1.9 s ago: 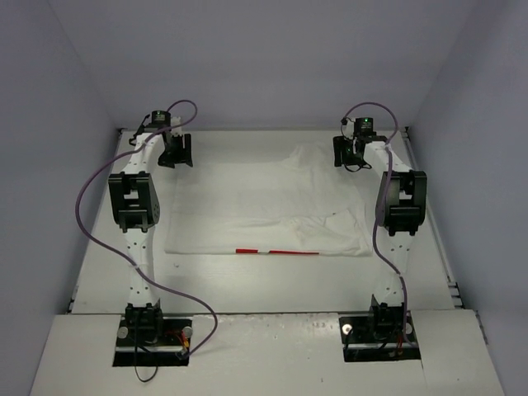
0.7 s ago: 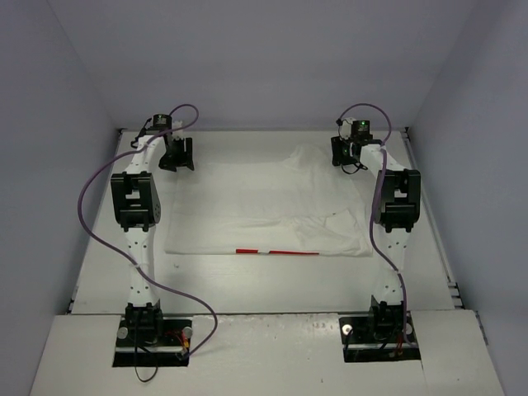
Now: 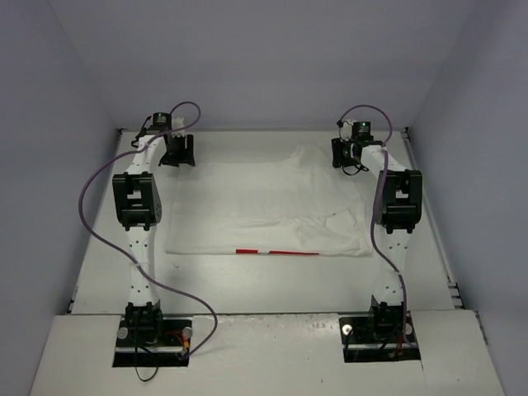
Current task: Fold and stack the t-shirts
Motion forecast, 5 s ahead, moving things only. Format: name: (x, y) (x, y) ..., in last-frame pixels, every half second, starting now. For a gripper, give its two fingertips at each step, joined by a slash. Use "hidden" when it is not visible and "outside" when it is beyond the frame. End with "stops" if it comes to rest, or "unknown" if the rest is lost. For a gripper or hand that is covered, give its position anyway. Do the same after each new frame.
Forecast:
robot's left gripper: (181, 167)/(194, 166) (187, 168)/(191, 168) (188, 166)/(188, 166) (187, 163)/(187, 163) (184, 148)/(184, 148) (183, 163)/(183, 163) (179, 168)/(179, 168) (181, 178)/(181, 178) (181, 141)/(181, 141) (181, 162)/(182, 162) (179, 162)/(185, 161)
robot's right gripper: (334, 166)/(342, 164) (335, 166)/(339, 165) (338, 166)/(338, 166) (342, 167)/(342, 167) (347, 158)/(347, 158) (351, 172)/(351, 172) (355, 181)/(355, 181) (356, 197)/(356, 197) (358, 177)/(358, 177) (356, 197)/(356, 197) (356, 196)/(356, 196)

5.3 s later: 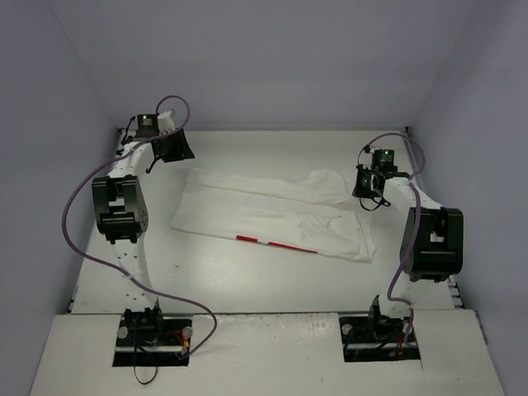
robot's left gripper: (186, 159)/(193, 158) (193, 172)/(200, 171) (190, 169)/(196, 169) (193, 168)/(197, 168) (195, 173)/(195, 173) (194, 172)/(195, 172) (195, 171)/(195, 171) (190, 168)/(190, 168) (186, 167)/(190, 167) (191, 169)/(196, 169) (193, 169)/(195, 169)

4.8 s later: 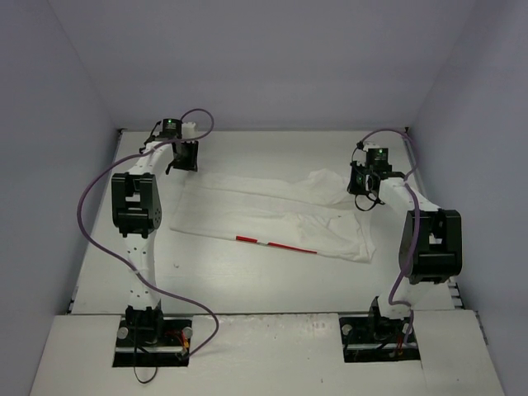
robot's left gripper: (191, 170)/(196, 170) (193, 169)/(195, 170) (196, 169)/(196, 169) (190, 175)/(190, 175) (188, 186)/(188, 186) (185, 181)/(185, 181) (184, 183)/(184, 183) (185, 191)/(185, 191) (180, 192)/(180, 192) (187, 181)/(195, 182) (217, 195)/(222, 195)
robot's right gripper: (349, 190)/(349, 190) (349, 190)/(349, 190) (349, 190)/(349, 190) (351, 195)/(351, 195) (355, 201)/(355, 201) (361, 198)/(361, 198) (361, 208)/(361, 208) (362, 210)/(362, 210) (362, 221)/(365, 223) (362, 201)/(370, 205) (334, 215)/(338, 216)

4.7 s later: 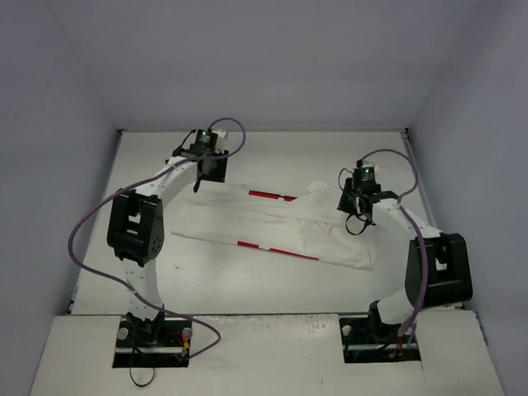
white t-shirt with red print: (275, 222) (271, 208) (268, 199) (268, 199) (271, 205) (272, 210) stops
robot's left gripper: (215, 178)/(221, 179) (214, 190)/(220, 191) (210, 170)/(216, 170) (237, 175)/(243, 176) (238, 194)/(244, 196) (252, 168)/(263, 170) (279, 175)/(288, 176) (286, 172)/(290, 172) (292, 173)/(292, 173) (290, 162)/(290, 162) (294, 155)/(294, 155)
robot's right gripper: (342, 207)/(345, 208) (327, 201)/(332, 202) (319, 184)/(324, 185) (322, 176)/(328, 176) (327, 185)/(334, 185) (332, 173)/(341, 173) (326, 176)/(335, 175) (325, 170)/(334, 169) (321, 168)/(328, 168) (319, 163)/(319, 163) (333, 158)/(333, 158)

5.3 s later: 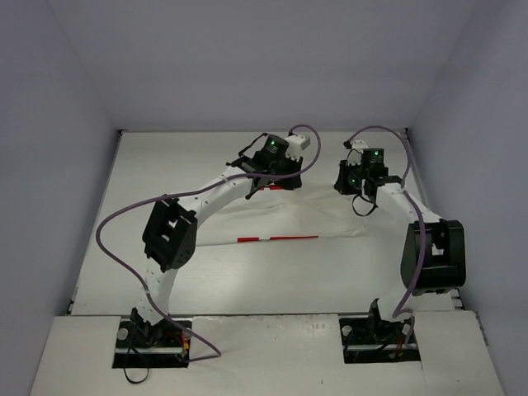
robot's left gripper: (300, 184)/(300, 184) (308, 219)/(308, 219) (303, 231)/(303, 231) (293, 181)/(293, 181) (285, 197)/(291, 200) (281, 216)/(291, 218) (291, 190)/(301, 193) (287, 212)/(297, 214) (290, 212)/(296, 214) (296, 212)/(296, 212) (293, 199)/(293, 199)
robot's right gripper: (335, 186)/(335, 186) (339, 210)/(339, 210) (340, 216)/(340, 216) (334, 191)/(334, 191) (330, 182)/(330, 182) (332, 213)/(332, 213) (333, 210)/(333, 210) (333, 208)/(333, 208) (332, 208)/(332, 208) (330, 208)/(330, 208) (330, 192)/(330, 192)

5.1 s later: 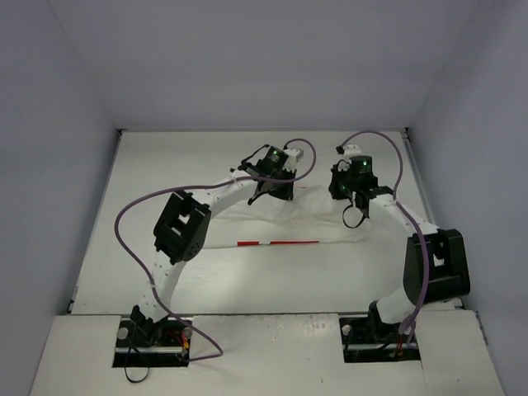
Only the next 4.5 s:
white t-shirt with red print: (268, 216) (268, 216) (267, 215) (267, 216) (270, 213) (273, 210) (273, 210) (278, 208) (290, 208) (290, 208)
robot's left gripper: (291, 197)/(291, 197) (287, 198)/(287, 198) (258, 194)/(268, 197) (208, 206)/(217, 208) (212, 217)/(220, 217) (238, 219)/(248, 220) (231, 237)/(235, 238) (245, 243)/(250, 243) (247, 238)/(257, 239) (213, 245)/(225, 246)
robot's right gripper: (330, 189)/(330, 189) (329, 202)/(329, 202) (332, 185)/(347, 185) (316, 207)/(331, 213) (309, 195)/(325, 201) (292, 154)/(311, 152) (305, 178)/(307, 177) (303, 209)/(307, 209) (309, 191)/(322, 191) (256, 252)/(269, 250)

